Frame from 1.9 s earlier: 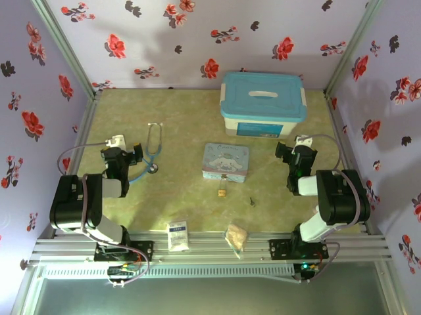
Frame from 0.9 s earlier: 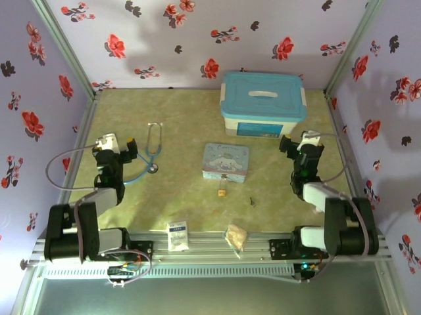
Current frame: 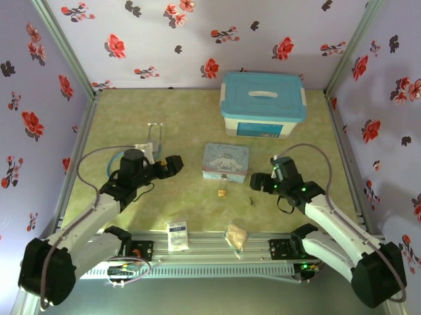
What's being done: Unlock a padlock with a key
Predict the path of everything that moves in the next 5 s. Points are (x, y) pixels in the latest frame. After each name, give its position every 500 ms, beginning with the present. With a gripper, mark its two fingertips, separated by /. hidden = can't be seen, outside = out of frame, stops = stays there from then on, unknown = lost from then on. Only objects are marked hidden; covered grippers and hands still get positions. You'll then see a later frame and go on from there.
small metal key: (252, 202) hidden hidden hidden (237, 192) (231, 185) (232, 184) (232, 182) (229, 177) (226, 171) (223, 166)
robot's left gripper: (163, 162)/(180, 157) (187, 166)/(202, 165) (196, 171)/(212, 170) (199, 172)/(215, 172) (202, 172)/(218, 173) (208, 178)/(221, 178) (221, 172)/(230, 172) (229, 175)/(233, 176) (234, 175)/(234, 175) (225, 166)/(225, 166) (218, 159)/(218, 159)
robot's right gripper: (254, 178)/(273, 181) (248, 202)/(258, 202) (250, 205)/(257, 204) (251, 203)/(252, 202) (242, 198)/(242, 198) (232, 189)/(232, 189) (233, 187)/(233, 187) (232, 186)/(232, 186) (232, 185)/(239, 184) (229, 171)/(239, 168) (225, 166)/(227, 163)

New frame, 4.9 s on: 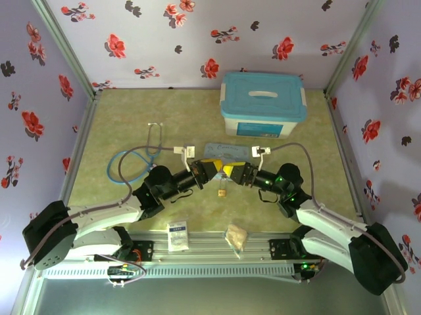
small metal key: (223, 166) (221, 167) (220, 167) (219, 169) (218, 170) (218, 169) (224, 170) (234, 173) (242, 178) (248, 186) (249, 189)
robot's left gripper: (219, 159)/(219, 159) (217, 159)/(217, 159) (217, 159)/(217, 159) (216, 161)/(216, 161) (215, 160)/(215, 160) (215, 160)/(215, 160) (206, 158)/(214, 159) (198, 163)/(217, 164) (208, 179)/(222, 180) (215, 187)/(226, 189) (224, 186)/(227, 186)
robot's right gripper: (225, 166)/(227, 164) (220, 168)/(221, 167) (221, 167)/(221, 166) (221, 168)/(221, 167) (221, 169)/(222, 167) (220, 168)/(220, 168) (223, 169)/(223, 169) (236, 172)/(236, 172) (245, 178)/(245, 178) (250, 185)/(250, 185) (251, 190)/(251, 190)

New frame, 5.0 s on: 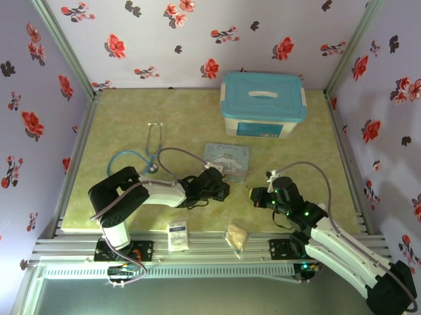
small metal key: (249, 189) (241, 191) (235, 194) (232, 193) (232, 190) (231, 189) (232, 188) (233, 188) (234, 185) (232, 183) (230, 183)
brass padlock: (224, 184) (225, 183) (226, 183) (224, 182) (224, 180) (224, 179) (224, 179) (225, 179) (227, 176) stops
robot's left gripper: (223, 186)/(227, 186) (227, 186)/(229, 186) (227, 182)/(228, 182) (224, 179)/(225, 178) (224, 177)/(225, 176) (224, 176)/(225, 175) (224, 176)/(225, 175) (225, 177)/(226, 176) (226, 175)/(227, 174) (226, 174)/(227, 173) (223, 174)/(224, 173)
robot's right gripper: (251, 190)/(251, 190) (243, 191)/(243, 191) (237, 197)/(237, 197) (234, 195)/(234, 195) (233, 190)/(233, 190) (232, 190)/(232, 190) (233, 190)/(233, 190) (235, 188)/(235, 189) (235, 186)/(235, 186) (232, 183)/(232, 183) (229, 182)/(229, 182)

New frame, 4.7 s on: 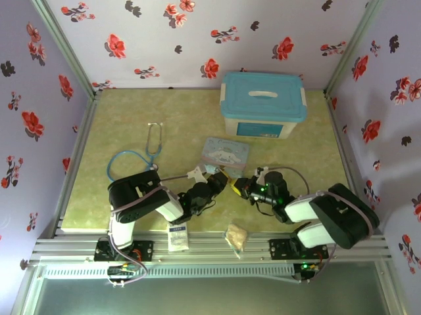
small metal key: (231, 183) (229, 184) (230, 187) (232, 190) (232, 194) (232, 198) hidden hidden hidden hidden hidden
brass padlock: (225, 175) (223, 175) (224, 179) (225, 182) (227, 185) (228, 187) (228, 186) (228, 186) (227, 187) (225, 188) (222, 188)
light blue cartoon tin box: (224, 157) (224, 157) (224, 160) (225, 163) (226, 165) (227, 166) (227, 165) stops
robot's left gripper: (225, 174)/(225, 173) (223, 174)/(224, 173) (221, 175)/(222, 174) (226, 183)/(227, 183) (228, 185)/(229, 184) (228, 186)/(229, 185) (229, 186)/(230, 186) (229, 186)/(230, 185) (228, 188)/(229, 187) (225, 192)/(229, 189) (225, 192)/(227, 191)
robot's right gripper: (231, 182)/(231, 183) (229, 182)/(229, 182) (225, 182)/(228, 186) (231, 191)/(239, 192) (233, 193)/(242, 190) (231, 200)/(238, 196) (231, 199)/(235, 195) (233, 196)/(234, 195) (231, 199)/(231, 199) (226, 201)/(226, 201) (225, 204)/(232, 200)

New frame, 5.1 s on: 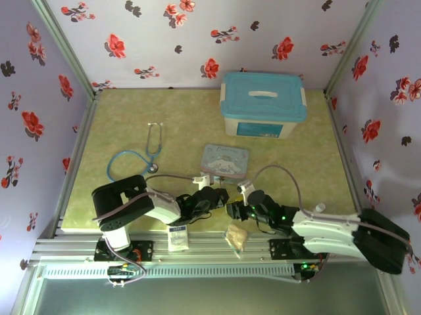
robot's left gripper: (224, 192)/(226, 191) (220, 191)/(223, 191) (217, 190)/(221, 191) (218, 194)/(225, 196) (219, 194)/(227, 196) (221, 194)/(230, 196) (213, 188)/(229, 193) (190, 172)/(211, 172) (189, 179)/(209, 179) stops
robot's right gripper: (227, 203)/(235, 198) (245, 189)/(257, 187) (244, 194)/(256, 191) (244, 193)/(255, 191) (244, 193)/(256, 191) (244, 194)/(256, 191) (237, 193)/(258, 189) (221, 184)/(236, 183) (221, 188)/(229, 188) (220, 190)/(226, 190) (222, 193)/(229, 193)

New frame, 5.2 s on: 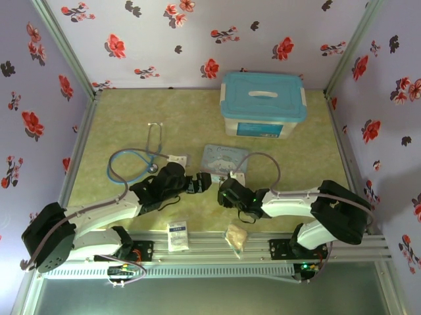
small metal key: hidden hidden hidden (224, 204) (221, 201) (219, 195) (218, 190) (224, 189) (229, 184) (233, 183) (237, 182)
brass padlock: (222, 191) (225, 191) (227, 191) (227, 191) (226, 189) (226, 186) (227, 183) (232, 182) (235, 179) (238, 178) (240, 177)
robot's left gripper: (188, 174)/(207, 174) (188, 157)/(207, 156) (196, 160)/(209, 160) (198, 161)/(209, 160) (199, 160)/(210, 160) (202, 159)/(212, 159) stops
robot's right gripper: (220, 193)/(229, 193) (224, 194)/(230, 194) (226, 194)/(231, 195) (226, 192)/(227, 193) (228, 191)/(229, 192) (225, 187)/(226, 188) (227, 185)/(227, 186) (230, 185)/(230, 185) (237, 179)/(237, 180) (241, 181)/(241, 182) (241, 179)/(242, 180)

